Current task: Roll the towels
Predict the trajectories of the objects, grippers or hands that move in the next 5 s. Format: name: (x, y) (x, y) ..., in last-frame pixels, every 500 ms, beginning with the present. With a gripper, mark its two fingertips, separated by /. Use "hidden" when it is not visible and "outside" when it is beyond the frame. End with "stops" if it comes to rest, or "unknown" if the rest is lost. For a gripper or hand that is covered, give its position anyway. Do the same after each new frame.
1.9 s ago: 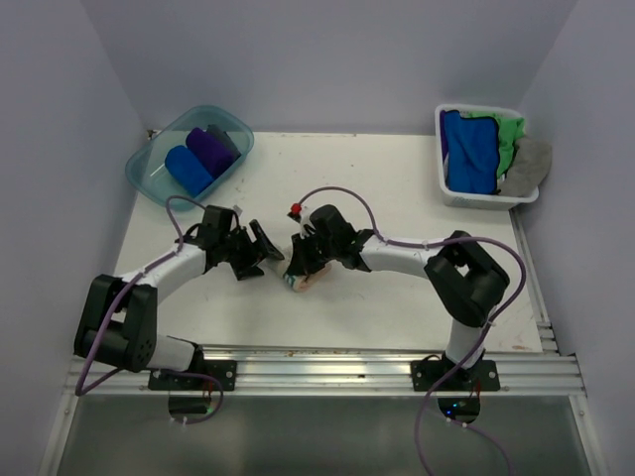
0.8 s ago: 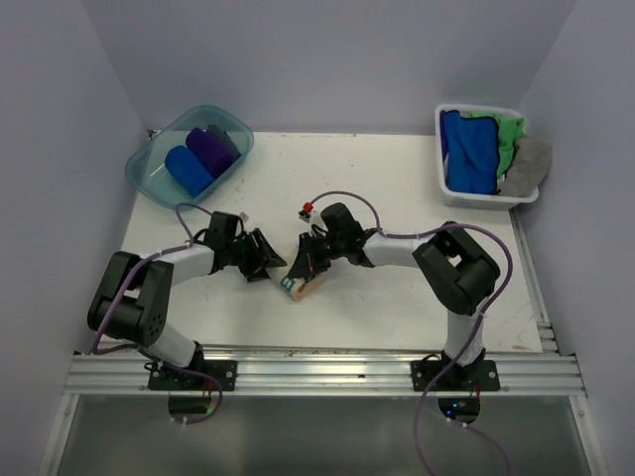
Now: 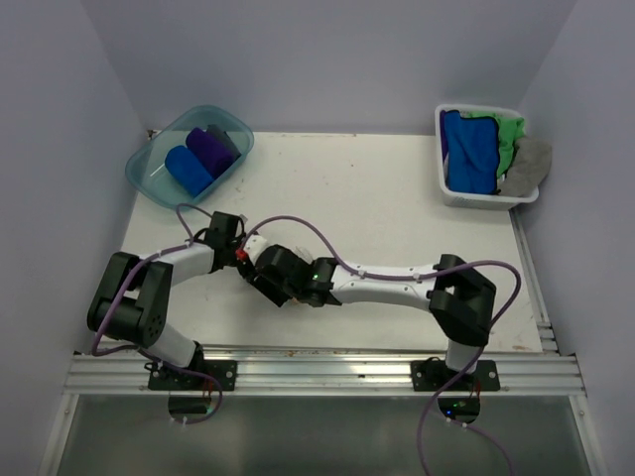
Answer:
robot's right gripper: (272, 289)/(285, 272) (299, 261)/(316, 249) (305, 272)/(320, 268) (311, 278)/(311, 278) (310, 269)/(310, 269) (311, 260)/(323, 254) (284, 291)/(296, 274) (291, 290)/(295, 284) (297, 279)/(302, 274) (289, 282)/(293, 280) (289, 283)/(305, 275)

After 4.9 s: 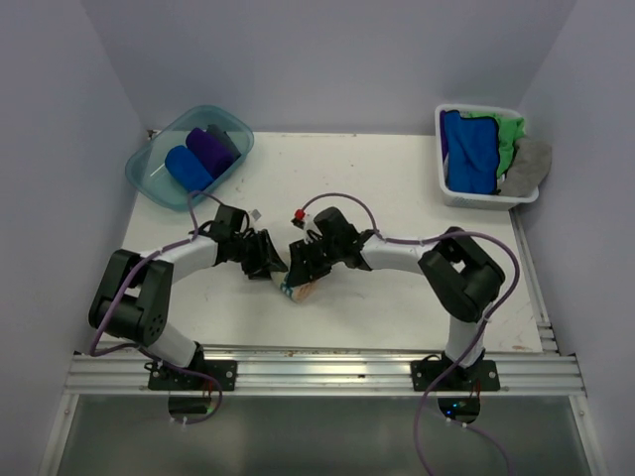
beige towel with teal lettering: (295, 278) (294, 277) (294, 273) (292, 272) (289, 273) (287, 276) (285, 276) (283, 276) (283, 276) (278, 271) (262, 229)
robot's left gripper: (277, 275)/(287, 269) (275, 275)/(285, 270) (274, 276)/(285, 270) (266, 278)/(289, 265) (267, 275)/(290, 262) (268, 275)/(291, 261) (271, 274)/(291, 261) (274, 274)/(293, 259) (278, 271)/(291, 261) (273, 268)/(284, 259) (259, 231)/(271, 223)
robot's right gripper: (288, 284)/(300, 278) (269, 289)/(286, 267) (286, 290)/(292, 280) (291, 279)/(293, 276) (289, 276)/(291, 274) (287, 272)/(289, 271) (287, 271)/(289, 271) (286, 270)/(288, 270) (285, 269)/(288, 271) (297, 260)/(311, 262) (317, 258)/(335, 257)

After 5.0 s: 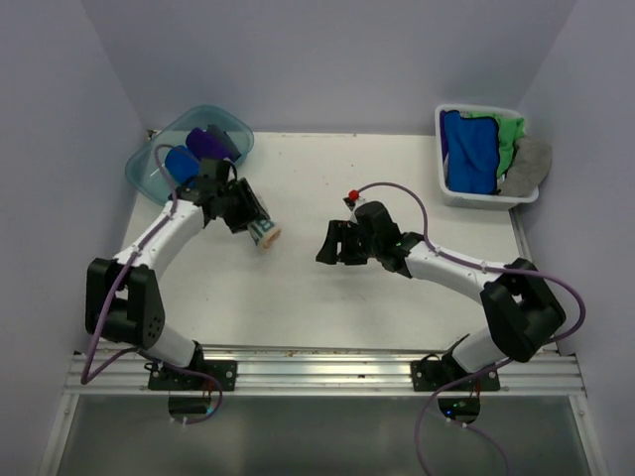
beige towel with teal lettering: (261, 227) (206, 185) (182, 179) (171, 183) (176, 183) (173, 186) (172, 185) (167, 187) stops
robot's left gripper: (255, 225)/(267, 216) (187, 164)/(199, 156) (177, 180)/(186, 171) (168, 186)/(177, 177) (175, 185)/(183, 176) (170, 193)/(187, 175) (164, 188)/(182, 169) (152, 190)/(173, 169) (142, 176)/(166, 156) (188, 203)/(208, 188) (177, 176)/(199, 159)

